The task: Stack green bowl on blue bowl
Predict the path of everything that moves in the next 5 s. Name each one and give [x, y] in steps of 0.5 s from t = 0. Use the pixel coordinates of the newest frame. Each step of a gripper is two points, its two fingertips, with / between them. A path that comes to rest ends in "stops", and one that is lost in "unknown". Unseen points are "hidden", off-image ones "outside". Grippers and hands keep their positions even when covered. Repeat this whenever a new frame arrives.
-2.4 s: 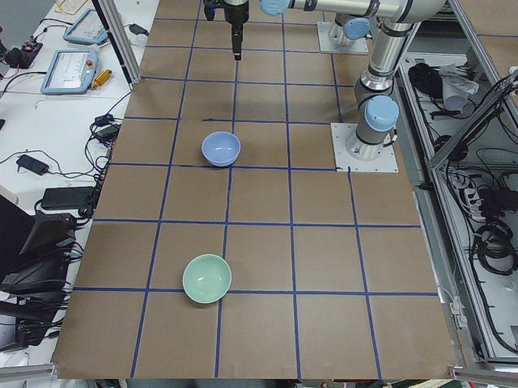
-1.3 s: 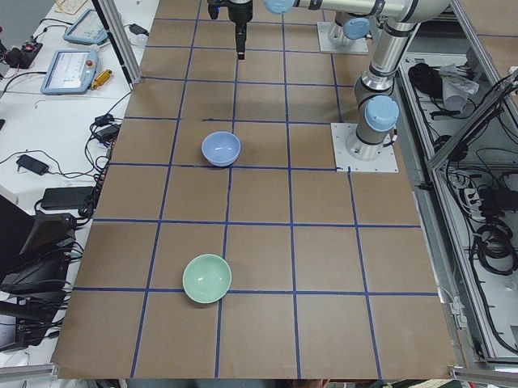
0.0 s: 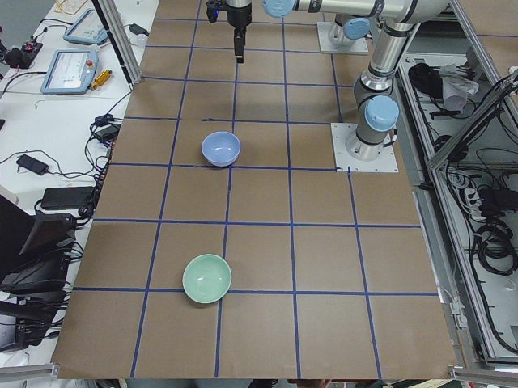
robot's left gripper: [240, 64]/[242, 47] [233, 76]/[240, 60] [231, 99]/[243, 82] [235, 135]/[252, 117] [233, 164]/[256, 148] [237, 201]/[262, 187] [238, 231]/[265, 220] [227, 248]/[255, 240] [223, 262]/[250, 255] [217, 271]/[244, 265] [214, 277]/[241, 271]

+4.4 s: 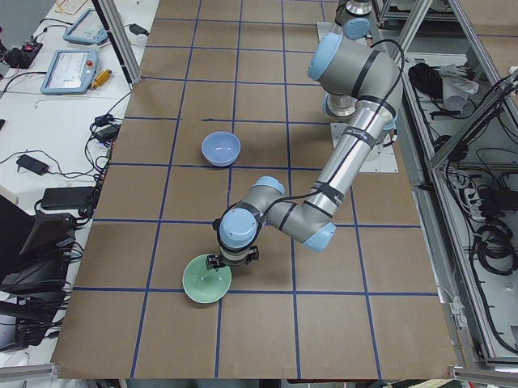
green bowl: [206, 278] [206, 278] [206, 278] [206, 278] [206, 278] [206, 278] [206, 280] [205, 281] [205, 277] [203, 266] [195, 238]
robot's left gripper: [218, 269]/[245, 263] [214, 276]/[241, 271] [214, 277]/[241, 272] [215, 279]/[241, 274] [214, 282]/[240, 277] [221, 282]/[235, 279] [227, 280]/[230, 279] [227, 279]/[229, 279] [228, 276]/[230, 276] [227, 261]/[228, 261] [215, 226]/[217, 226]

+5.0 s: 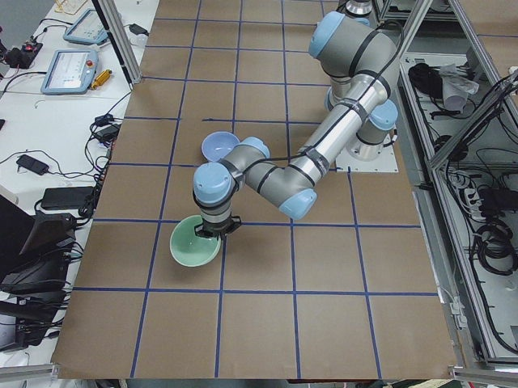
green bowl: [195, 241] [195, 204] [196, 166] [198, 135] [208, 138] [218, 140] stops
robot's left gripper: [216, 230]/[218, 229] [205, 184]/[207, 184] [206, 143]/[207, 142] [221, 125]/[222, 124] [233, 131]/[234, 130] [235, 134]/[236, 133] [235, 134]/[237, 132] [230, 129]/[241, 119] [228, 106]/[238, 90] [242, 75]/[246, 60] [250, 64]/[252, 49]

